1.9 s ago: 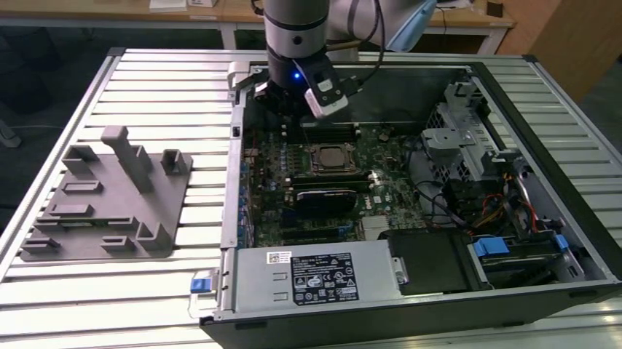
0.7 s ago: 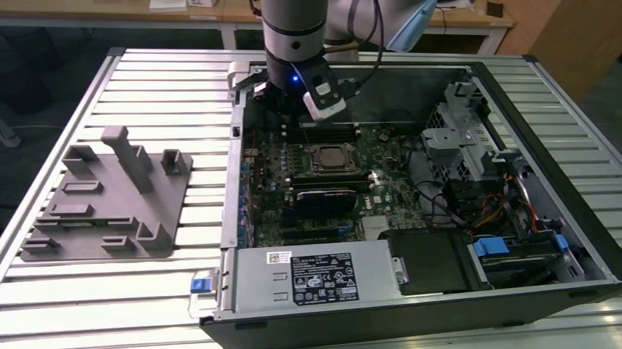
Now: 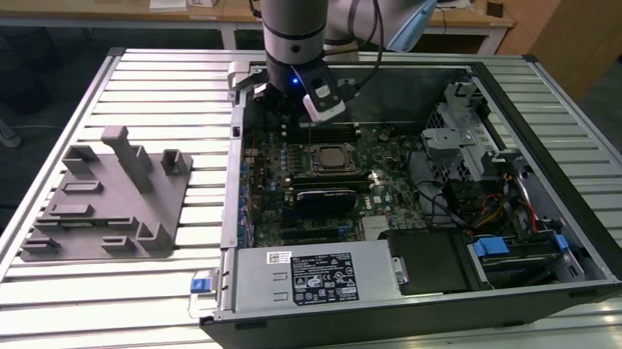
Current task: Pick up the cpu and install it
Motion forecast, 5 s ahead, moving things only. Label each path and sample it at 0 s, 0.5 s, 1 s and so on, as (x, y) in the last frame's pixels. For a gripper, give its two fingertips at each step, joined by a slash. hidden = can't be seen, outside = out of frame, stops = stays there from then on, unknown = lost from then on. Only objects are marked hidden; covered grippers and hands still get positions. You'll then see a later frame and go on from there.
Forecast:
metal CPU socket lever: (310, 135) (310, 135) (310, 135) (310, 135) (310, 135) (310, 135) (313, 134) (321, 136) (327, 138) stops
gripper: (294, 124)/(294, 124) (295, 124)/(295, 124) (298, 125)/(297, 125) (300, 125)/(300, 125) (302, 125)/(302, 125) (304, 125)/(304, 125) (307, 126)/(307, 126) (311, 126)/(311, 126) stops

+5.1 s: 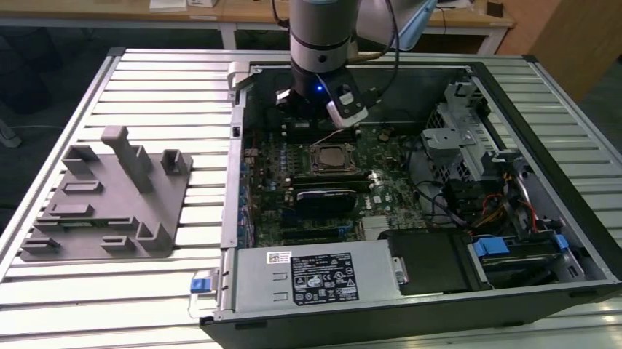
gripper: (313, 128)/(313, 128) (315, 129)/(315, 129) (317, 130)/(316, 130) (318, 131)/(318, 131) (319, 133)/(319, 133) (322, 133)/(321, 133) (322, 133)/(322, 133) (322, 133)/(322, 133) (323, 130)/(323, 130) stops

